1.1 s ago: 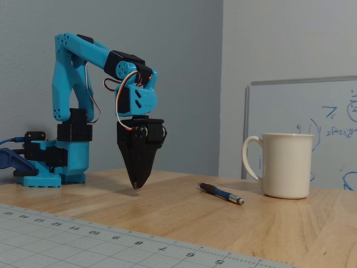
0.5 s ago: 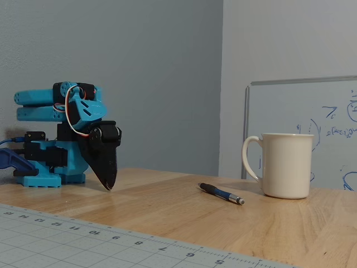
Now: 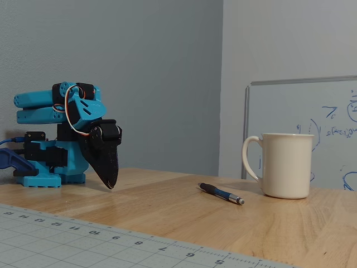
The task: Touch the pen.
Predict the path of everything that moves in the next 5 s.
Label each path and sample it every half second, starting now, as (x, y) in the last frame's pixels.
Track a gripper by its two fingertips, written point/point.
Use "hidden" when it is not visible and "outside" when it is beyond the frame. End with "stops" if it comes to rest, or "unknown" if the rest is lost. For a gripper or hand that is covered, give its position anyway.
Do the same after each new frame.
black robot gripper: (110, 188)/(112, 189) (110, 188)/(112, 189) (110, 188)/(112, 189) (116, 179)/(118, 179) (133, 158)/(135, 157) (166, 150)/(169, 149) (205, 167)/(208, 165) (219, 185)/(222, 183) (218, 192)/(221, 190) stops

